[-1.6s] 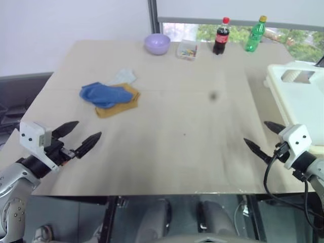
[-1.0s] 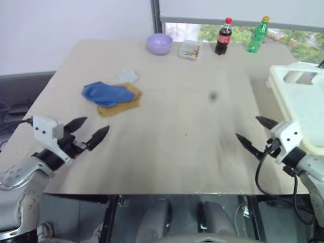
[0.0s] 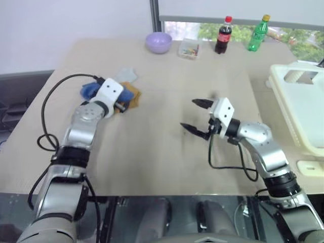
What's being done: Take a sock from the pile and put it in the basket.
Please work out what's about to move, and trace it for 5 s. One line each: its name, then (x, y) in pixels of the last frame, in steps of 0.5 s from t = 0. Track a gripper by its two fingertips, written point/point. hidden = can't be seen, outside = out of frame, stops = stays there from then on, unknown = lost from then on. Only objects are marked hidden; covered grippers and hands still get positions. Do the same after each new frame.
blue sock: (110, 94) (110, 94) (110, 94) (136, 106) (167, 121) (176, 125) (176, 125) (135, 84) (190, 129) (189, 129) (192, 127)
left gripper: (107, 90)/(123, 97) (112, 92)/(121, 97) (117, 95)/(120, 96) (134, 102)/(140, 107) (155, 111)/(164, 120) (147, 111)/(155, 118) (153, 117)/(154, 119) (149, 85)/(150, 88) (205, 125)/(206, 127) (167, 115)/(174, 123) (174, 117)/(175, 119)
right gripper: (192, 100)/(180, 123) (194, 99)/(181, 121) (196, 98)/(182, 119) (208, 107)/(193, 126) (222, 117)/(207, 135) (220, 118)/(205, 137) (220, 118)/(205, 138) (225, 122)/(209, 140) (233, 128)/(218, 149) (210, 130)/(194, 147) (205, 138)/(201, 141)

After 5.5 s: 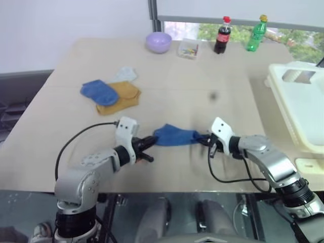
blue sock: (176, 136) (179, 127) (189, 115) (200, 133) (201, 132) (200, 132) (193, 137) (184, 144) stops
blue sock: (100, 93) (100, 93) (100, 93) (100, 93) (100, 93) (100, 93) (100, 93) (100, 93) (100, 93) (100, 93) (113, 95)
left gripper: (157, 137)/(157, 139) (166, 126)/(166, 128) (191, 118)/(192, 121) (187, 124)/(192, 129) (178, 113)/(185, 119) (181, 116)/(184, 119) (164, 125)/(170, 128) (133, 128)/(147, 132) (96, 100)/(114, 103) (100, 100)/(114, 103) (118, 101)/(121, 102)
right gripper: (197, 136)/(195, 139) (207, 130)/(199, 143) (226, 122)/(212, 141) (224, 127)/(211, 142) (222, 131)/(207, 142) (219, 137)/(211, 142) (213, 137)/(210, 145) (209, 128)/(202, 143) (198, 109)/(190, 127) (197, 100)/(185, 124) (200, 99)/(187, 122)

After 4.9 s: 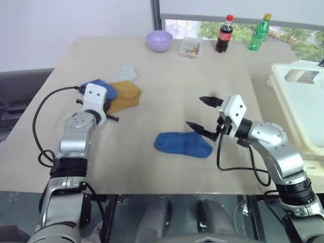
blue sock: (100, 92) (166, 105) (172, 111) (171, 109) (161, 100) (199, 111) (202, 111) (203, 110) (197, 114) (182, 134) (182, 139)
left gripper: (103, 100)/(106, 101) (179, 104)/(180, 107) (174, 108)/(175, 111) (157, 104)/(158, 106) (148, 89)/(149, 92) (207, 111)/(208, 113) (174, 98)/(180, 101) (184, 98)/(188, 101) (181, 105)/(181, 107) (159, 126)/(161, 129) (152, 131)/(160, 136)
right gripper: (199, 98)/(186, 121) (204, 100)/(190, 123) (206, 105)/(192, 123) (207, 108)/(193, 124) (214, 107)/(199, 125) (233, 106)/(217, 129) (221, 109)/(206, 122) (221, 111)/(212, 118) (217, 119)/(214, 122) (208, 134)/(207, 136) (208, 134)/(207, 136)

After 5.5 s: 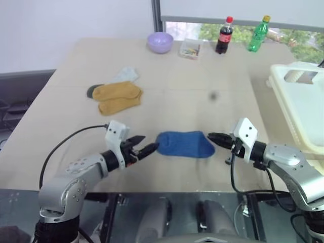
blue sock: (185, 145) (185, 145) (193, 143) (198, 144) (198, 143) (227, 112) (264, 74) (300, 55) (299, 86) (299, 90) (298, 90)
blue sock: (182, 144) (182, 143) (190, 141) (197, 142) (196, 141) (226, 110) (263, 72) (299, 54) (298, 84) (299, 88) (298, 88)
left gripper: (146, 136)/(159, 144) (151, 142)/(164, 148) (178, 137)/(186, 147) (206, 139)/(215, 148) (194, 128)/(205, 142) (187, 115)/(196, 131) (187, 100)/(198, 118) (191, 78)/(203, 97) (197, 85)/(207, 103) (179, 92)/(190, 109) (143, 104)/(155, 118)
right gripper: (209, 134)/(208, 137) (193, 149)/(192, 151) (193, 148)/(192, 151) (200, 152)/(199, 155) (212, 130)/(200, 147) (239, 100)/(229, 111) (270, 72)/(264, 79) (298, 57)/(295, 59) (305, 82)/(297, 86) (300, 87)/(289, 94) (243, 106)/(227, 120)

